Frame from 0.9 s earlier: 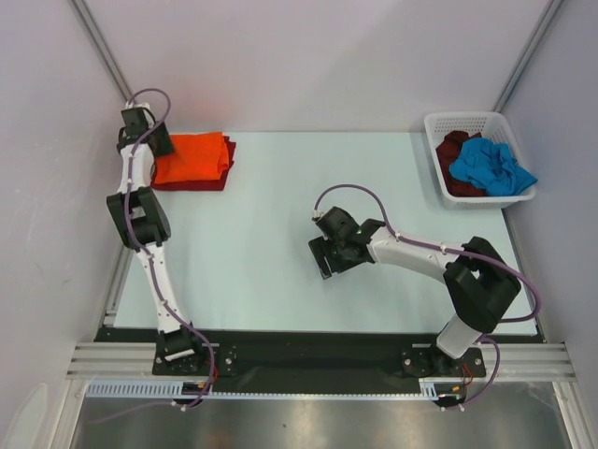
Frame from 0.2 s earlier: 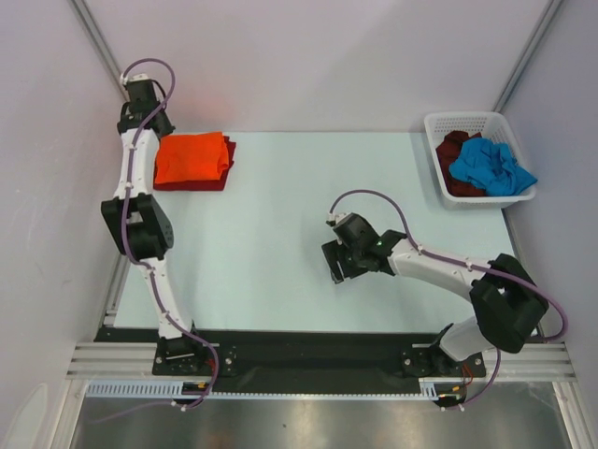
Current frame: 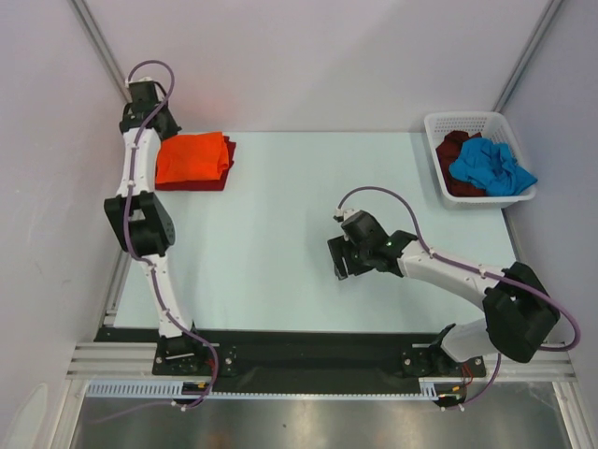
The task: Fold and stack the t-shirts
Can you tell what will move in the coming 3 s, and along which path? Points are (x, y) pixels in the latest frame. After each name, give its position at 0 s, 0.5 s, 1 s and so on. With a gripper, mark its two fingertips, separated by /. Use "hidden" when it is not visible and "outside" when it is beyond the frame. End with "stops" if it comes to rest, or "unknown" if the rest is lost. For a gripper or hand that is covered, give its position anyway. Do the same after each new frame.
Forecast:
robot's left gripper: (174, 133)/(174, 133) (217, 150)/(217, 150) (222, 183)/(222, 183) (217, 176)/(217, 176) (226, 192)/(233, 190) (262, 259)/(275, 259) (264, 267)/(266, 269)
robot's right gripper: (337, 272)/(357, 265) (339, 268)/(360, 261) (342, 265)/(364, 258) (338, 268)/(360, 260) (344, 250)/(366, 250) (366, 270)/(384, 283) (369, 267)/(379, 281)

